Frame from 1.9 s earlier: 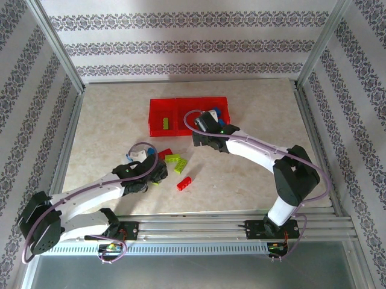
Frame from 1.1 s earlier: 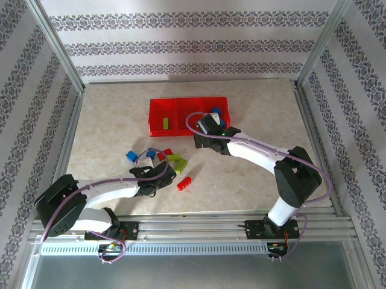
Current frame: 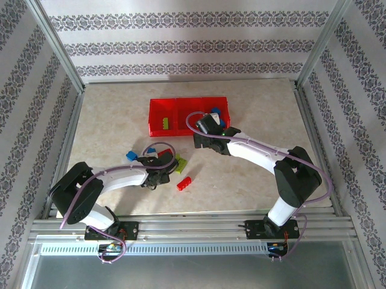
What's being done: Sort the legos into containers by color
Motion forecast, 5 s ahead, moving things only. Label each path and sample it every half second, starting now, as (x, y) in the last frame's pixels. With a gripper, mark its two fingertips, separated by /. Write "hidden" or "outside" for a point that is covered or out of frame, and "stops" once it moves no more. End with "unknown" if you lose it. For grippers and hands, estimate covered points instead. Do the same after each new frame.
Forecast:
lime green lego brick: hidden (159, 179) (160, 177) (160, 176) hidden hidden hidden (161, 122) stops
robot's left gripper: (149, 179)/(162, 176) (154, 174)/(163, 173) (156, 171)/(164, 170) (155, 170)/(162, 169) (154, 145)/(160, 144) (161, 114)/(167, 113) (159, 113)/(164, 113) (156, 114)/(164, 114) (154, 117)/(164, 117) (147, 119)/(162, 117) (128, 132)/(149, 127)
robot's right gripper: (201, 139)/(222, 136) (200, 139)/(221, 136) (200, 139)/(221, 137) (201, 140)/(222, 138) (204, 142)/(225, 141) (207, 144)/(229, 144) (206, 148)/(228, 148) (206, 148)/(228, 148) (206, 148)/(228, 148) (198, 158)/(219, 156) (182, 170)/(202, 165)

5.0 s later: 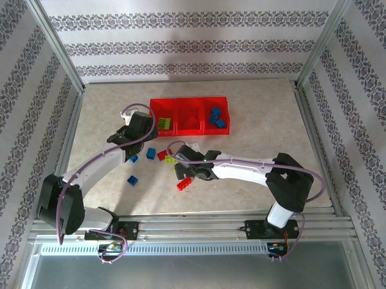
long red lego brick: (184, 183) (184, 183) (186, 186) (189, 187) hidden hidden hidden hidden (191, 120) (192, 122) hidden
robot's left gripper: (128, 132)/(149, 127) (118, 136)/(139, 128) (117, 136)/(138, 127) (117, 136)/(138, 127) (117, 136)/(138, 127) (115, 135)/(136, 125) (112, 139)/(132, 129) (111, 141)/(132, 131) (111, 147)/(132, 138) (111, 151)/(133, 143) (114, 157)/(135, 149)
robot's right gripper: (182, 170)/(203, 165) (177, 178)/(197, 172) (179, 183)/(199, 176) (183, 186)/(198, 180) (189, 186)/(193, 184) (193, 165)/(196, 164) (192, 121)/(196, 120) (188, 110)/(191, 109) (184, 111)/(191, 108) (182, 113)/(195, 109) (189, 116)/(210, 111)

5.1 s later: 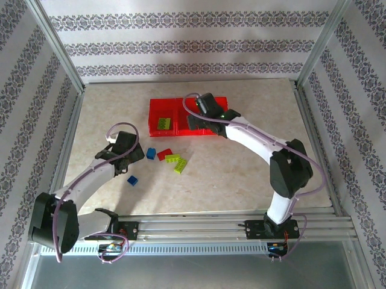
robot's left gripper: (116, 159)/(136, 151) (120, 160)/(137, 153) (125, 158)/(137, 153) (128, 156)/(134, 153) (136, 144)/(142, 141) (185, 115)/(191, 114) (208, 102)/(214, 103) (212, 105)/(218, 106) (206, 104)/(217, 108) (202, 99)/(218, 103) (177, 104)/(199, 106)
robot's right gripper: (193, 120)/(214, 116) (213, 136)/(234, 134) (219, 140)/(241, 140) (220, 141)/(242, 141) (229, 144)/(251, 147) (235, 147)/(257, 153) (238, 147)/(260, 153) (238, 147)/(260, 154) (238, 147)/(260, 154) (237, 148)/(259, 154) (233, 147)/(254, 152)

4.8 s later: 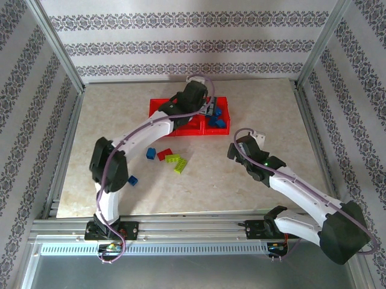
robot's left gripper: (189, 97)/(211, 101) (152, 115)/(175, 114) (150, 137)/(172, 139) (165, 160)/(180, 163) (171, 169)/(183, 172) (172, 169)/(181, 170) (172, 169)/(182, 171) (177, 161)/(187, 163) (177, 163)/(185, 165) (179, 164)/(184, 165) (184, 151)/(189, 152)
robot's right gripper: (235, 148)/(257, 154) (225, 147)/(246, 151) (219, 146)/(241, 149) (220, 146)/(242, 149) stops

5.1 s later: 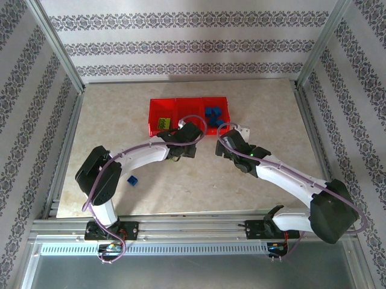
robot's left gripper: (184, 148)/(189, 149) (169, 122)/(174, 122) (162, 113)/(168, 113) (161, 111)/(166, 110) (160, 108)/(169, 108) (151, 108)/(164, 106) (133, 127)/(154, 123) (129, 152)/(151, 149) (137, 159)/(154, 157) (142, 156)/(156, 154) (145, 155)/(152, 154)
robot's right gripper: (223, 145)/(244, 149) (220, 146)/(242, 149) (216, 146)/(238, 148) (212, 147)/(234, 148) (211, 148)/(233, 149) (210, 148)/(232, 149) (213, 147)/(235, 148) stops

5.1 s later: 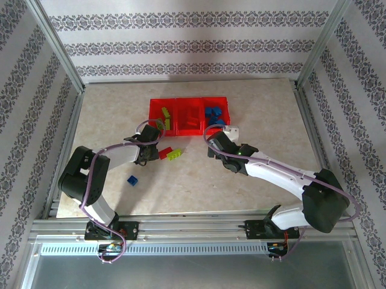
robot's left gripper: (146, 155)/(152, 154) (145, 150)/(151, 149) (145, 136)/(151, 135) (160, 120)/(167, 120) (189, 106)/(196, 107) (203, 100)/(209, 101) (211, 107)/(217, 108) (208, 113)/(218, 115) (207, 105)/(220, 108) (177, 110)/(199, 115) (143, 131)/(166, 130)
robot's right gripper: (215, 146)/(237, 148) (215, 146)/(237, 148) (215, 146)/(237, 148) (217, 146)/(240, 148) (223, 145)/(245, 148) (234, 146)/(257, 151) (241, 147)/(263, 153) (241, 147)/(264, 154) (241, 147)/(263, 154) (236, 148)/(258, 154) (226, 146)/(248, 150)

